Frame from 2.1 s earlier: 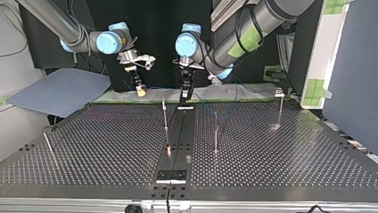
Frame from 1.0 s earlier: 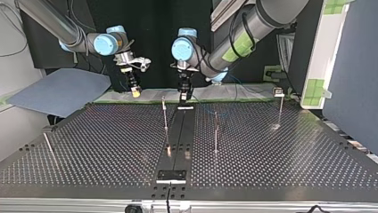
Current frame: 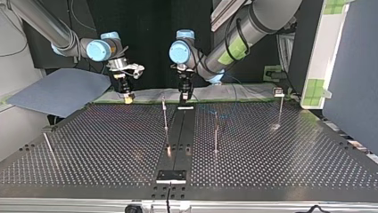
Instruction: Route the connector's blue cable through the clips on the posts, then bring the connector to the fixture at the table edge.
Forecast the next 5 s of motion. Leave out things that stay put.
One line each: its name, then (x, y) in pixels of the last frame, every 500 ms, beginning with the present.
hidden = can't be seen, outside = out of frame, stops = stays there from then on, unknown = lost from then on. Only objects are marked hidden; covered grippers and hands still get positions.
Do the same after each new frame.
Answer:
small white connector: (130, 99) (131, 99) (130, 100) (128, 102) (129, 102) (128, 103) (128, 103) (127, 104) (125, 106) stops
robot's left gripper: (185, 98) (183, 98) (182, 95) (180, 95) (177, 100) (177, 101) (178, 99) (178, 106) (180, 108) (179, 113) (181, 116)
robot's right gripper: (130, 99) (131, 99) (130, 99) (128, 101) (129, 101) (129, 103) (128, 103) (128, 104) (125, 105) (124, 106) (119, 108)

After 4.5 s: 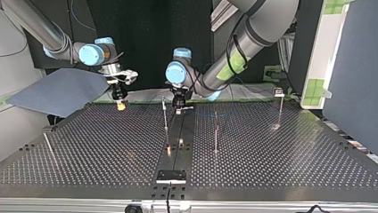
robot's left gripper: (179, 113) (181, 116) (182, 117) (184, 121) (185, 122) (181, 120) (182, 116) (179, 108) (175, 104) (172, 98) (167, 97)

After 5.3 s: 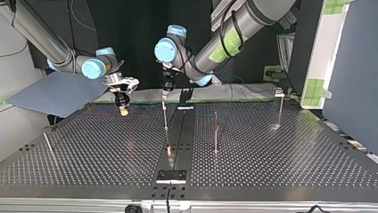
small white connector: (126, 111) (126, 111) (127, 111) (128, 110) (128, 110) (128, 110) (128, 109) (126, 109) (117, 110) (108, 113) (97, 115)
thin blue cable: (203, 101) (203, 101) (203, 101) (204, 101) (204, 101) (204, 101) (204, 101) (203, 101) (200, 101) (196, 101) (191, 101)
robot's left gripper: (167, 95) (166, 95) (167, 92) (172, 91) (179, 86) (182, 79) (189, 72) (198, 65) (202, 55) (209, 44) (215, 37)
robot's right gripper: (127, 111) (127, 110) (127, 110) (128, 109) (128, 109) (128, 109) (129, 109) (127, 108) (117, 109) (108, 113) (101, 113)

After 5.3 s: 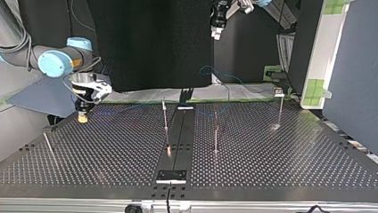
small white connector: (85, 118) (58, 124) (50, 122) (51, 110) (45, 113) (50, 117) (51, 121) (47, 124) (48, 124) stops
thin blue cable: (185, 102) (175, 102) (172, 102) stops
robot's right gripper: (86, 117) (61, 122) (53, 120) (51, 109) (41, 112) (52, 116) (55, 121) (48, 122) (50, 123) stops

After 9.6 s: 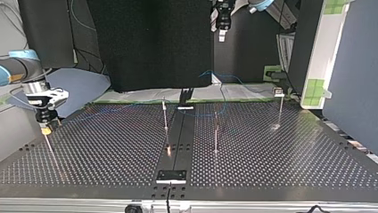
small white connector: (50, 129) (50, 130) (51, 130) (50, 130) (50, 130) (51, 130) (51, 130) (48, 130) (47, 129) (43, 129) (41, 129)
robot's right gripper: (51, 128) (52, 129) (53, 129) (52, 129) (52, 129) (53, 128) (52, 128) (51, 128) (49, 128) (45, 128) (42, 127)

